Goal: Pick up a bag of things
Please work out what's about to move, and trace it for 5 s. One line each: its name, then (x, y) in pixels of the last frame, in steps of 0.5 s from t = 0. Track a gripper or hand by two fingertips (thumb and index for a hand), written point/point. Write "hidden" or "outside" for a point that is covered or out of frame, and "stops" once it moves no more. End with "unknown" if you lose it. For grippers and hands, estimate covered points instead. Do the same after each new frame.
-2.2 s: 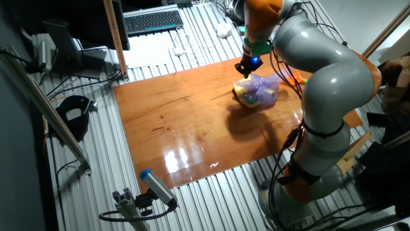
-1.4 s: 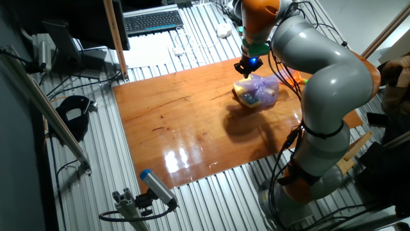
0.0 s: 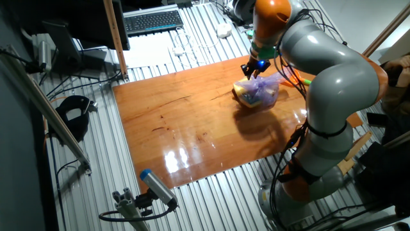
purple plastic bag of items: (258, 92) (258, 92) (258, 92) (258, 92) (258, 92) (258, 92) (258, 92) (258, 92) (256, 92) (253, 92) (249, 93)
orange toy shovel with green handle: (296, 80) (296, 80) (296, 80) (296, 80) (296, 80) (295, 82) (293, 85) (291, 88) (287, 90) (280, 91) (272, 91)

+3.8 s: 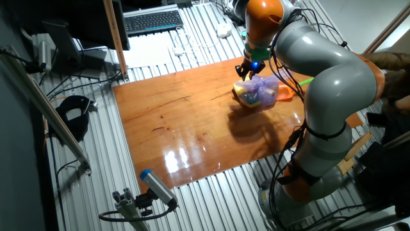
purple plastic bag of items: (258, 92) (254, 92) (251, 93) (248, 93) (246, 93) (246, 92) (246, 91) (247, 90) (247, 90) (246, 91) (252, 91)
orange toy shovel with green handle: (290, 90) (283, 91) (275, 91) (269, 92) (267, 92) (268, 92) hidden hidden (316, 81) (280, 77) (276, 79)

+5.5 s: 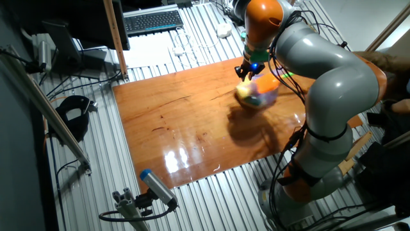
purple plastic bag of items: (257, 92) (269, 96) (289, 108) (302, 109) (306, 107) (306, 100) (301, 88) (296, 75) (285, 73) (264, 87) (248, 101)
orange toy shovel with green handle: (272, 81) (272, 79) (284, 96) (297, 98) (313, 107) (315, 114) (312, 102) (309, 90) (300, 83) (281, 84) (265, 87)
gripper: (242, 80)/(248, 79) (243, 80)/(248, 79) (247, 76)/(253, 75) (257, 73)/(262, 71) (269, 71)/(274, 69) (279, 74)/(284, 71) (277, 69)/(282, 67) (267, 64)/(272, 62) (261, 67)/(267, 66) (267, 66)/(272, 64) (260, 65)/(266, 63)

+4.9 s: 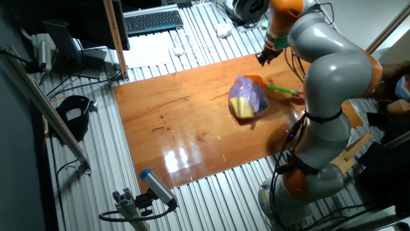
purple plastic bag of items: (248, 98) (250, 110) (253, 122) (254, 125) (256, 123) (261, 108) (267, 91) (267, 94) (267, 107) (268, 118) (269, 117)
orange toy shovel with green handle: (265, 85) (266, 94) (266, 102) (276, 111) (276, 122) (277, 112) (286, 92) hidden hidden (285, 102) (294, 124)
human hand: (295, 90)/(293, 96) (297, 94)/(295, 100) (299, 98)/(296, 104) outside (305, 112)/(303, 117) outside outside outside outside outside outside
gripper: (259, 65)/(264, 63) (252, 74)/(257, 73) (244, 81)/(250, 80) (238, 88)/(244, 87) (242, 90)/(249, 89) (243, 85)/(252, 83) (250, 79)/(259, 77) (258, 78)/(267, 75) (266, 76)/(274, 74) (266, 77)/(274, 74) (261, 81)/(270, 79)

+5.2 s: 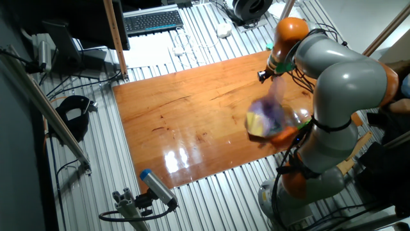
purple plastic bag of items: (266, 116) (244, 89) (240, 82) (239, 85) (238, 88) (238, 97) (238, 106) (238, 110) stops
orange toy shovel with green handle: (290, 133) (268, 103) (273, 95) (267, 86) (262, 77) (274, 80) (286, 83) (303, 90) (310, 94) (311, 96) (313, 97)
human hand: outside (304, 97)/(301, 103) (304, 92)/(303, 98) (299, 88)/(296, 93) (293, 83)/(290, 88) outside outside outside outside outside outside
gripper: (261, 82)/(269, 80) (258, 81)/(267, 79) (248, 74)/(261, 73) (243, 72)/(256, 71) (239, 73)/(252, 72) (246, 75)/(258, 73) (243, 74)/(256, 73) (237, 77)/(250, 77) (231, 86)/(245, 86) (232, 90)/(245, 90) (232, 94)/(245, 94)

